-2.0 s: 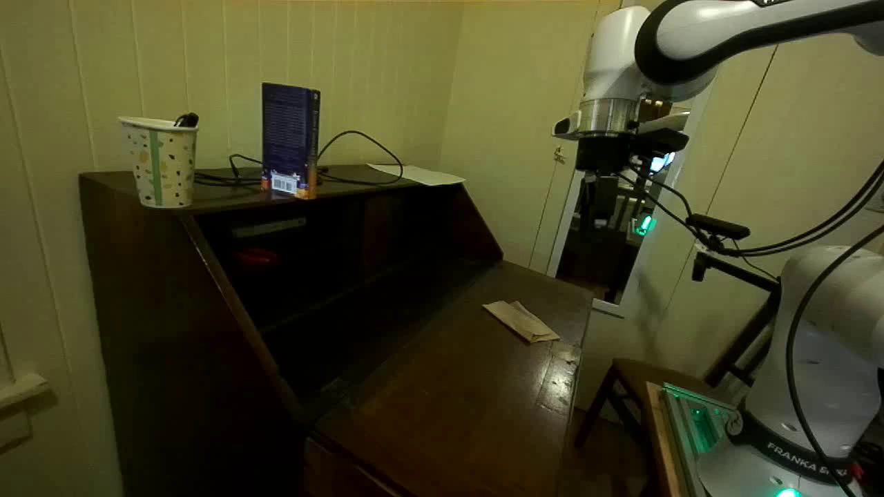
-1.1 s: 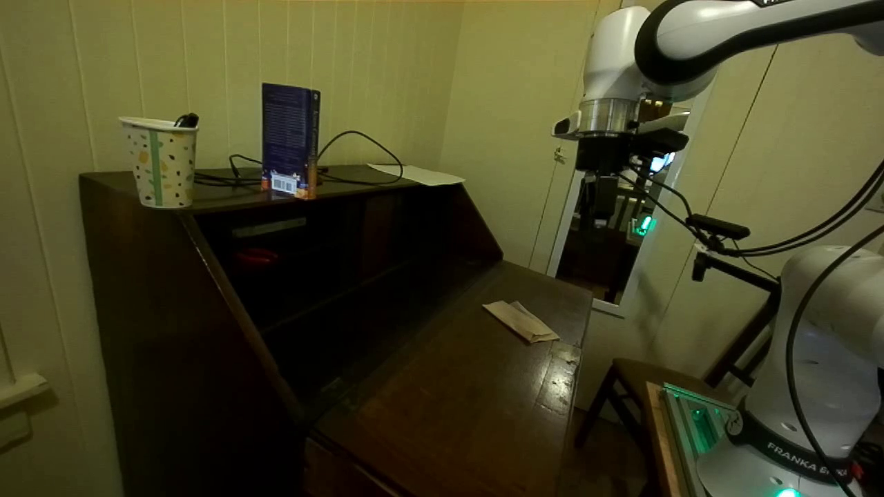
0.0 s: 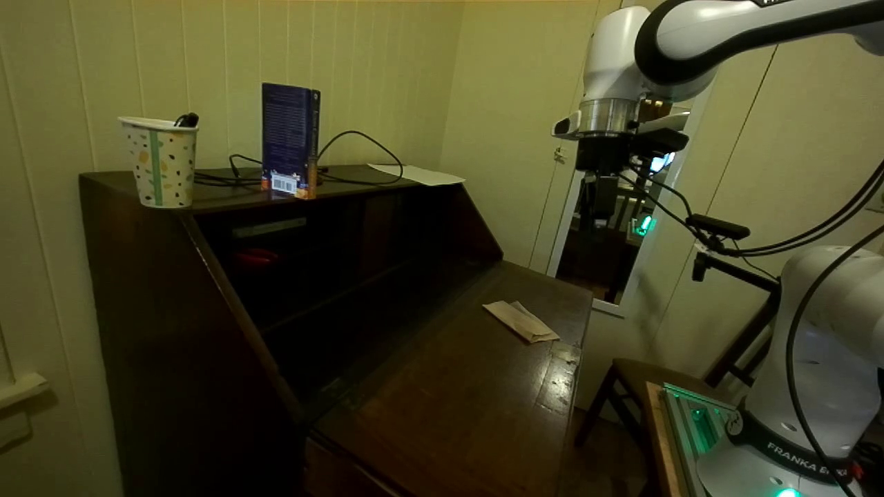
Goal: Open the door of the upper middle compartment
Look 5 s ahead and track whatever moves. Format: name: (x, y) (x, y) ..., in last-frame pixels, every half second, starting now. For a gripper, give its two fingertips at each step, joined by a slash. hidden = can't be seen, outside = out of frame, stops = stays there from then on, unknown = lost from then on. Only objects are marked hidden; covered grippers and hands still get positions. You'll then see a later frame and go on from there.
black two-finger gripper: (598, 231)/(586, 226) (567, 233)/(570, 226) (510, 235)/(532, 236) (474, 233)/(508, 243) (464, 236)/(500, 249) (454, 240)/(492, 255) (446, 242)/(485, 256) (439, 250)/(477, 258) (430, 253)/(469, 257) (426, 245)/(462, 248) (416, 229)/(449, 232)

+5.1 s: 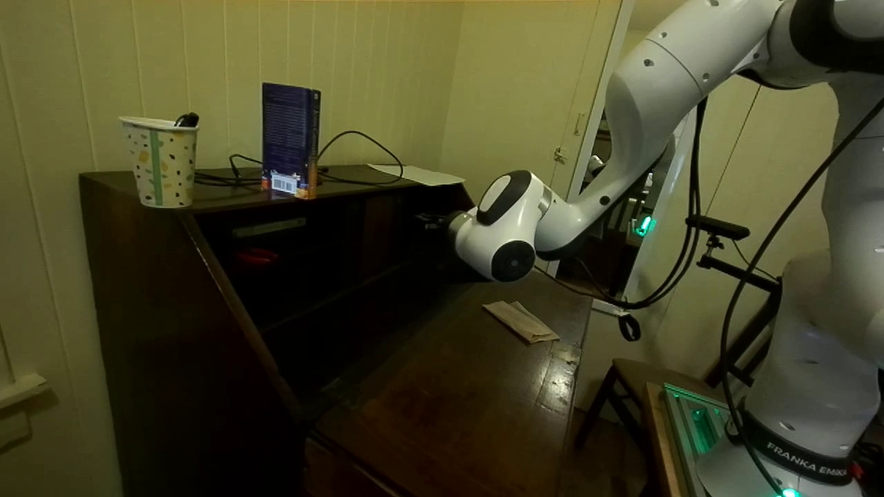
black two-finger gripper: (413, 224)/(445, 226) (409, 226)/(441, 229) (400, 226)/(430, 230) (390, 226)/(420, 230) (381, 226)/(406, 230) (379, 231)/(394, 234) (378, 236)/(387, 237) (374, 231)/(382, 233) (371, 227)/(378, 229) stops

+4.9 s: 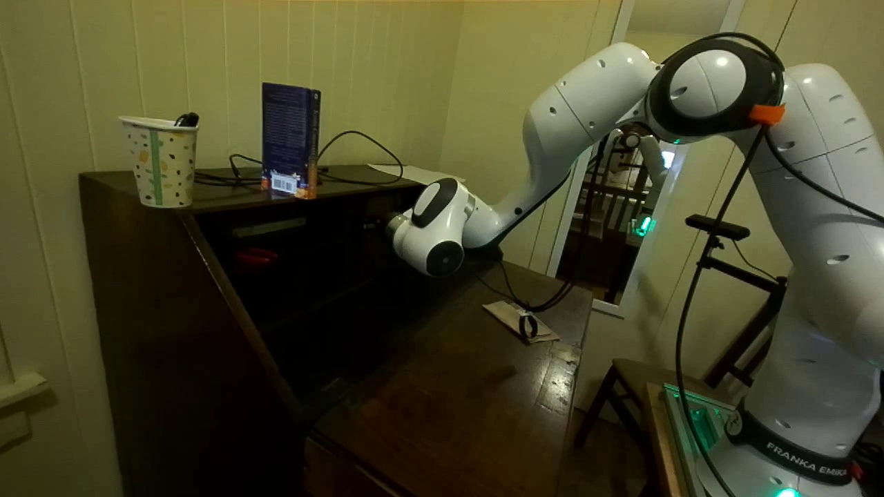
small dark wooden door: (383, 231) (383, 231) (390, 234) (407, 239) stops
black two-finger gripper: (366, 225)/(372, 226) (368, 227)/(373, 228) (376, 237)/(382, 239) (417, 272)/(423, 273) (442, 275)/(448, 277) (443, 260)/(449, 262) (444, 245)/(450, 247) (440, 231)/(446, 232) (431, 216)/(436, 218) (418, 208)/(423, 209) (416, 218)/(421, 219)

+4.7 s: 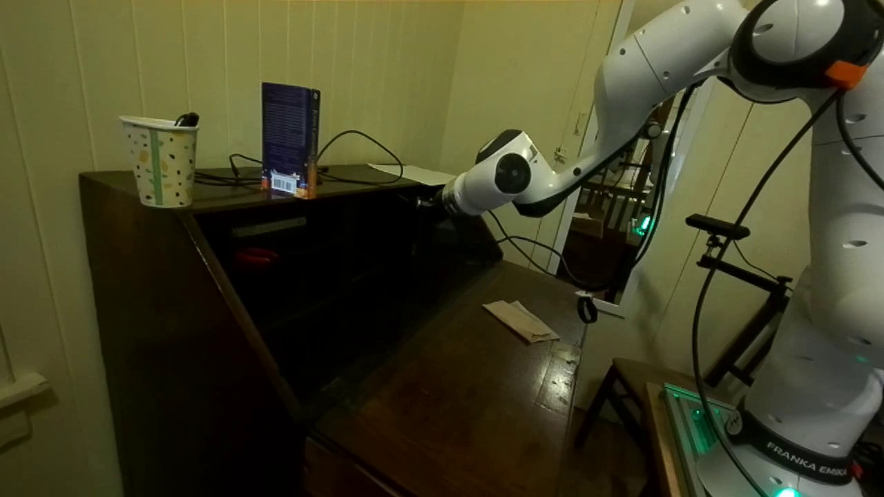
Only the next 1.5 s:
black two-finger gripper: (413, 206)/(418, 207) (417, 224)/(422, 225) (425, 232)/(431, 233) (434, 239)/(439, 240)

